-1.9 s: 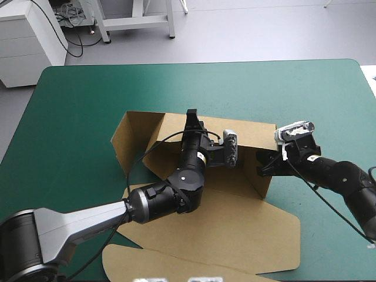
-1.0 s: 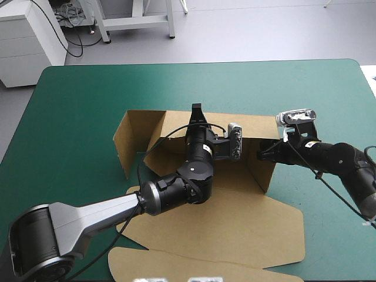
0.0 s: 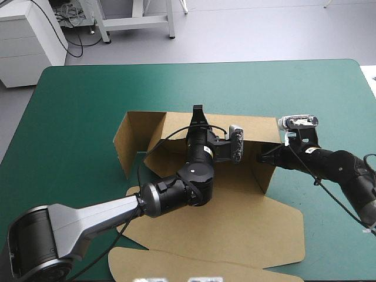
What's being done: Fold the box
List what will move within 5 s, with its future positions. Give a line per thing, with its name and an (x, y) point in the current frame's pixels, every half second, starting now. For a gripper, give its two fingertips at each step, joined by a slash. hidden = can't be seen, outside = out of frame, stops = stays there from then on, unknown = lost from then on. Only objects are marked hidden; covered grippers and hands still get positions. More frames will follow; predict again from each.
brown cardboard box: (209, 201) (210, 201) (213, 200) (216, 199) (217, 197) (220, 191) (220, 191) stops
left gripper: (204, 132)/(204, 143) (205, 133)/(205, 144) (206, 129)/(205, 140) (201, 113)/(205, 121) (191, 96)/(204, 98) (105, 97)/(138, 123) (86, 103)/(121, 126) (70, 108)/(106, 128) (41, 119)/(78, 128) (43, 121)/(80, 130) (45, 122)/(82, 130)
right gripper: (261, 149)/(265, 147) (262, 146)/(266, 144) (263, 141)/(268, 140) (265, 135)/(270, 134) (268, 129)/(273, 129) (258, 116)/(264, 116) (262, 107)/(268, 106) (266, 98)/(271, 98) (267, 111)/(273, 110) (259, 130)/(265, 129) (257, 135)/(263, 135)

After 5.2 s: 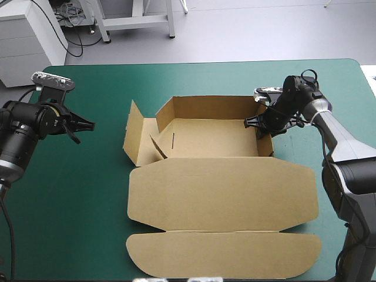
brown cardboard box: (220, 187) (219, 187) (226, 183) (228, 182) (228, 182) (228, 182) (231, 174) (235, 165) (237, 159) (237, 167) (240, 171)
left gripper: (45, 122)/(82, 130) (46, 123)/(83, 131) (46, 123)/(83, 132) (47, 124)/(84, 133) (48, 125)/(85, 135) (50, 126)/(86, 137) (55, 128)/(85, 137) (61, 129)/(84, 136) (76, 130)/(90, 135) (122, 128)/(126, 129) (148, 118)/(150, 119)
right gripper: (258, 137)/(264, 136) (258, 138)/(264, 137) (259, 129)/(265, 129) (261, 127)/(267, 127) (263, 128)/(268, 127) (264, 129)/(270, 128) (273, 118)/(279, 118) (284, 106)/(290, 105) (293, 97)/(299, 96) (290, 104)/(296, 104) (285, 111)/(291, 110)

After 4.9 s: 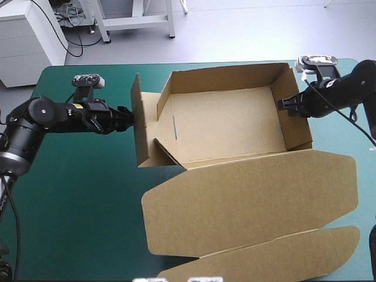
brown cardboard box: (244, 175) (225, 169) (206, 177) (193, 178) (192, 181) (192, 184) (196, 188) (203, 194) stops
left gripper: (146, 119)/(148, 120) (151, 115)/(153, 116) (148, 115)/(150, 117) (145, 119)/(147, 121) (139, 125)/(143, 127) (134, 131)/(139, 132) (140, 135)/(145, 136) (153, 137)/(158, 138) (155, 131)/(160, 132) (156, 124)/(160, 125) (143, 99)/(148, 100)
right gripper: (289, 113)/(295, 112) (268, 109)/(274, 108) (242, 114)/(248, 113) (229, 116)/(235, 115) (228, 119)/(234, 118) (228, 122)/(233, 121) (235, 129)/(241, 128) (248, 139)/(253, 138) (247, 131)/(253, 130) (245, 120)/(250, 119) (249, 109)/(254, 109)

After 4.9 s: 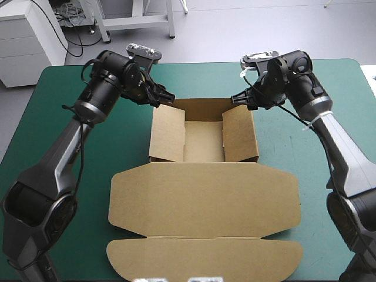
brown cardboard box: (205, 193) (205, 193) (205, 193) (207, 194) (209, 194) (259, 177) (327, 171) (332, 172) stops
left gripper: (153, 105)/(157, 106) (120, 88)/(125, 89) (96, 119)/(101, 120) (78, 174)/(83, 176) (60, 230)/(65, 232) (55, 248)/(59, 250) stops
right gripper: (248, 109)/(254, 108) (249, 111)/(255, 110) (243, 122)/(248, 122) (242, 127)/(247, 126) (240, 131)/(246, 130) (283, 119)/(288, 119) outside outside outside (338, 160)/(343, 159) (306, 209)/(311, 207)

